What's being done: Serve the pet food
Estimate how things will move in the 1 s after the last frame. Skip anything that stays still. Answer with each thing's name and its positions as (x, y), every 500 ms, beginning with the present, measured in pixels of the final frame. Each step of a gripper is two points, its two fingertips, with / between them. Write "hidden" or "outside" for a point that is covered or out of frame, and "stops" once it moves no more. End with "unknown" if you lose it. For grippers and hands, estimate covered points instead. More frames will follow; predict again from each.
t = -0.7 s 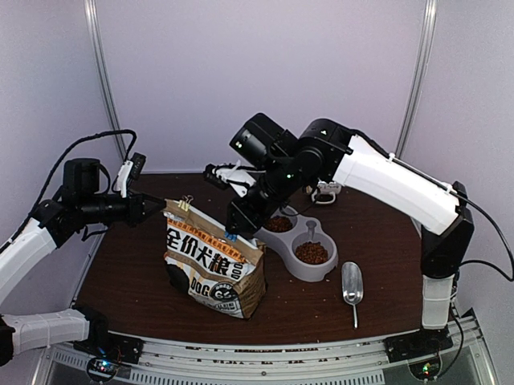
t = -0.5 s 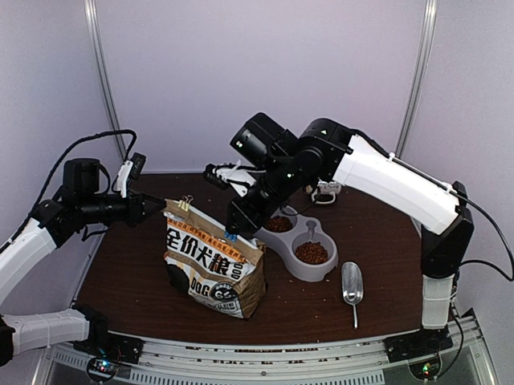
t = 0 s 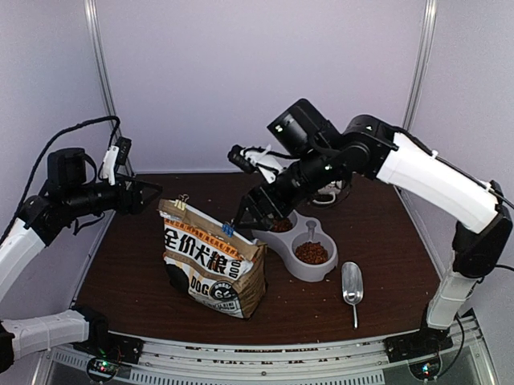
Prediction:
robot's left gripper: (145, 184)/(162, 189) (91, 178)/(116, 170) (83, 239)/(107, 228)
robot's right gripper: (237, 223)/(258, 206) (315, 184)/(337, 181) (394, 208)/(417, 215)

